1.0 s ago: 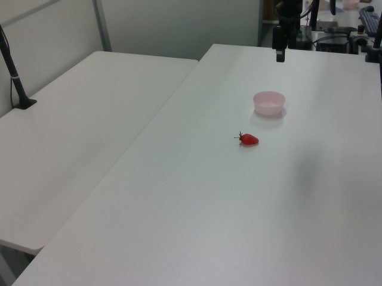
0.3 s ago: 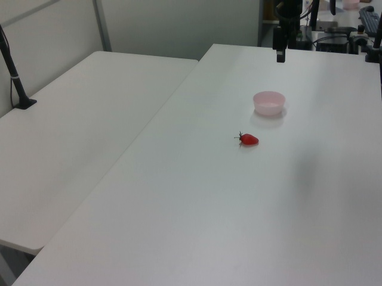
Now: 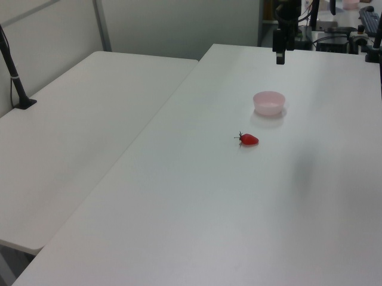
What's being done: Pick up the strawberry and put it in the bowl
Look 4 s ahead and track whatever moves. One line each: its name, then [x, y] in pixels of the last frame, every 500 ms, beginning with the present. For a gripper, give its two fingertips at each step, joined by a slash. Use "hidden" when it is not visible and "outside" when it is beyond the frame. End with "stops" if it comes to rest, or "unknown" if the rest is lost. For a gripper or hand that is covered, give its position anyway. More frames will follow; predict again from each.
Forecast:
red strawberry: [248, 139] [248, 139] [248, 139] [248, 140] [249, 133] [254, 105] [269, 82] [270, 95] [270, 101]
gripper: [290, 51]/[281, 64] [271, 74]/[267, 88] [259, 102]/[254, 116] [253, 128]/[250, 142] [249, 139]/[248, 147] [258, 99]/[255, 106] [274, 80]/[272, 85] [274, 91]/[271, 97] [271, 72]/[263, 84]

